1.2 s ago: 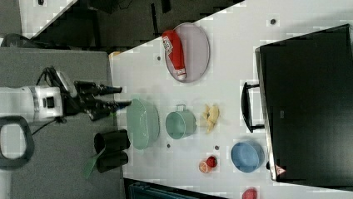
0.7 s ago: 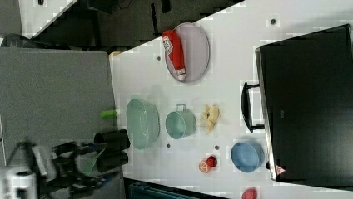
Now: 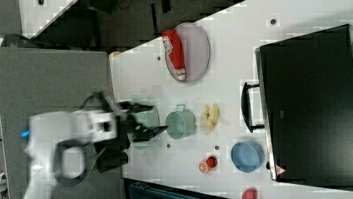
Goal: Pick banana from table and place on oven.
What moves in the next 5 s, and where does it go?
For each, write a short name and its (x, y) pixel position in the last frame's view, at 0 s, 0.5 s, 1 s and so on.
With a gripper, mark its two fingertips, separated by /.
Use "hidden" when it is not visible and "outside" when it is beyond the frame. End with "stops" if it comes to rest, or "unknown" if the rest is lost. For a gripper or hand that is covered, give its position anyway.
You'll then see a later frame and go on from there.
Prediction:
plush peeled banana: (210, 117) (210, 117) (210, 117) (208, 114) (206, 112) (194, 109) (181, 107) (168, 104) (222, 102) (280, 100) (296, 99)
black two-finger gripper: (153, 108)/(168, 128) (179, 112)/(192, 129) (198, 115)/(211, 130) (200, 114)/(210, 125) (202, 113)/(209, 120) (190, 110)/(198, 117) (175, 106)/(185, 116) (161, 102)/(172, 114) (214, 102)/(225, 117) (270, 102)/(282, 120) (249, 102)/(269, 125)

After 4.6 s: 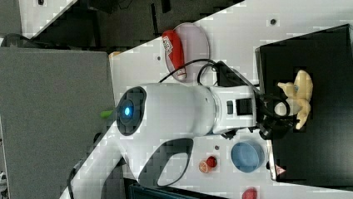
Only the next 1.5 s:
black two-finger gripper: (286, 102)/(297, 120) (235, 102)/(257, 127) (176, 111)/(194, 135) (118, 120)/(132, 143)

